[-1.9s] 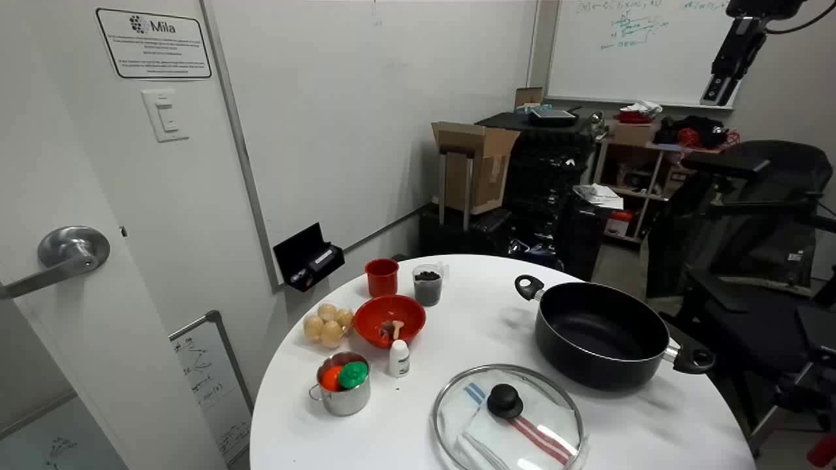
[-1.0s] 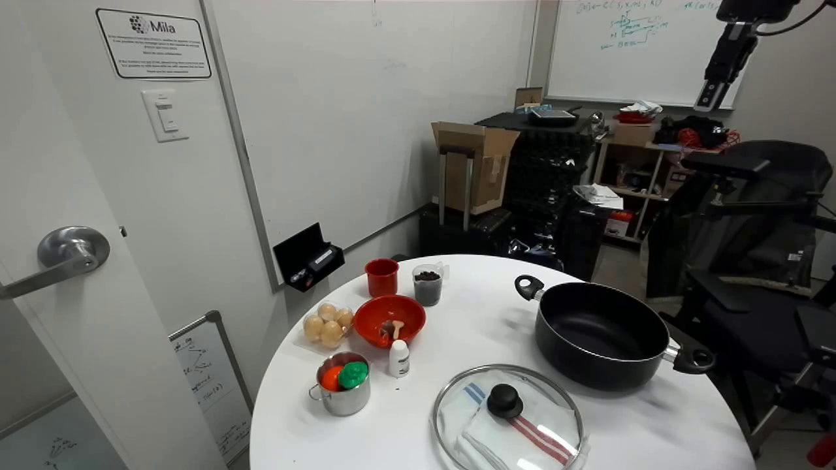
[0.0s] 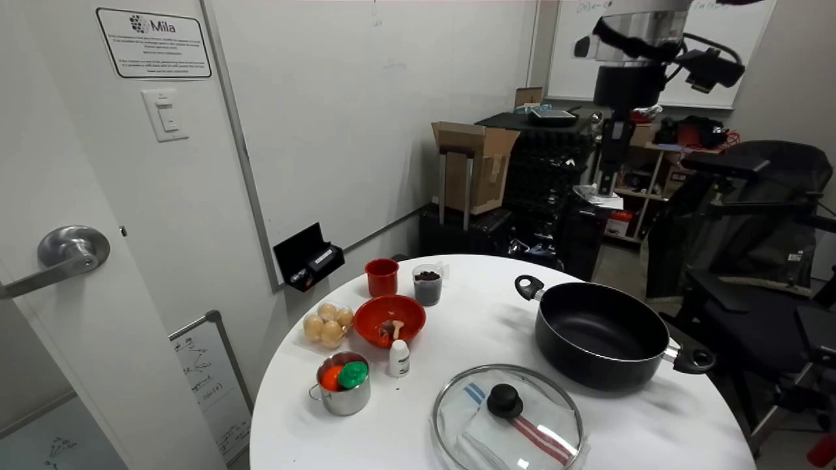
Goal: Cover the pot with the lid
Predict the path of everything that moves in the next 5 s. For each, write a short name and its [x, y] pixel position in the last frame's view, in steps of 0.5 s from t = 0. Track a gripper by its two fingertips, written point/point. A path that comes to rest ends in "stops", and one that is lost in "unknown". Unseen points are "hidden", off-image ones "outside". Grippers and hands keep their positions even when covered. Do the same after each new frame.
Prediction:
gripper: [605, 176]/[601, 196] [547, 213]/[540, 238] [501, 262]/[497, 292] [491, 274]/[488, 305] [491, 310]/[489, 346] [496, 339]/[492, 379] [508, 362]/[502, 404] [514, 377]/[506, 419] [509, 382]/[500, 423] [505, 390]/[498, 422] [499, 389]/[493, 410]

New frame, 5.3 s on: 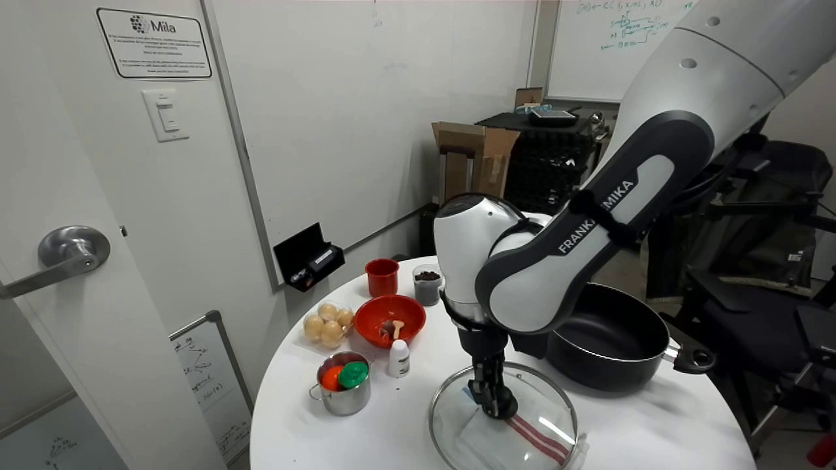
glass lid with black knob: [503, 418] [503, 413] [513, 398] [533, 374] [553, 361] [573, 350] [588, 340] [596, 333] [598, 325] [600, 319] [600, 318]
gripper: [498, 389]/[492, 411] [494, 386]/[487, 409] [511, 365]/[503, 385] [531, 340]/[522, 359] [554, 331]/[545, 349] [577, 325]/[565, 339] [591, 317]/[577, 327] [599, 310]/[585, 318] [603, 304]/[588, 311] [603, 298]/[588, 304] [605, 295]/[590, 301]

